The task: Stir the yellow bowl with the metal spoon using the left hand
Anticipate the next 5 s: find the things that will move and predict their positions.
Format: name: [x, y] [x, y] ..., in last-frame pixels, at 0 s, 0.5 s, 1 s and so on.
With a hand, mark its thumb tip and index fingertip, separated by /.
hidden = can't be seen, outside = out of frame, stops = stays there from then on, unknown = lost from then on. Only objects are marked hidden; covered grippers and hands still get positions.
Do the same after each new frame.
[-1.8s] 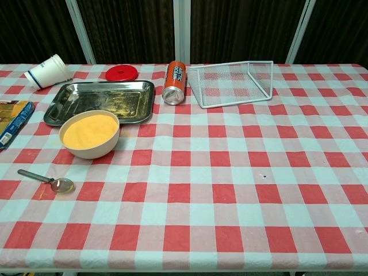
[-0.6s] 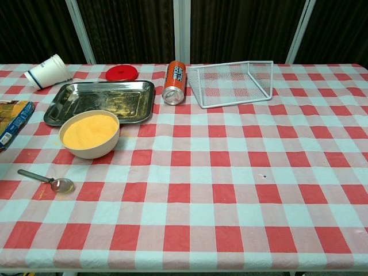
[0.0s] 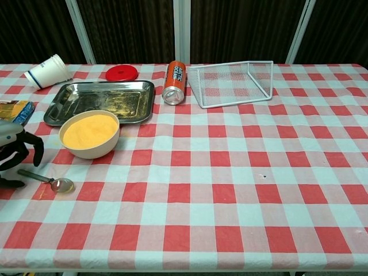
metal spoon: [50, 181] [50, 181] [43, 173] [43, 130] [67, 122] [85, 125] [84, 128] [83, 128] [83, 128] [80, 121] [78, 118]
left robot hand: [24, 185]/[36, 166] [29, 182]/[38, 171] [25, 171]/[30, 165] [24, 129]/[27, 124] [46, 119]/[50, 114] [62, 118]/[68, 113] [60, 121]/[66, 114] [61, 125]/[65, 118] [62, 125]/[66, 119] [59, 115]/[62, 110] [56, 103]/[60, 99]

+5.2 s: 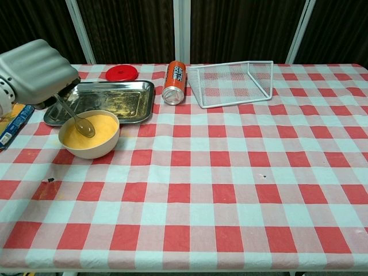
metal spoon: [78, 119] [74, 114] [77, 121] [82, 126] [71, 112] [73, 112] [77, 121] [71, 114] [68, 106] [73, 102] [74, 99]
left robot hand: [55, 100]/[61, 96] [49, 95]/[56, 90] [56, 108]/[63, 103] [61, 116]/[68, 110] [49, 104]/[52, 98] [48, 93]/[54, 87] [56, 109]/[62, 103] [49, 105]/[52, 99] [46, 96]/[49, 90] [54, 84]/[61, 79] [56, 85]/[63, 79]

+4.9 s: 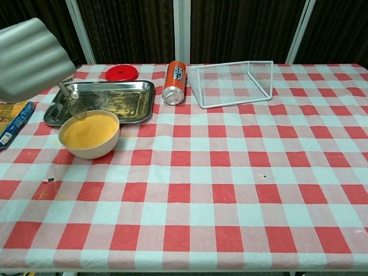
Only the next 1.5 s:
metal spoon: [72, 101] [78, 92] [90, 93] [97, 94]
left robot hand: [56, 86]/[64, 81] [56, 81]/[60, 74] [73, 80]/[77, 75] [83, 79]/[87, 75]

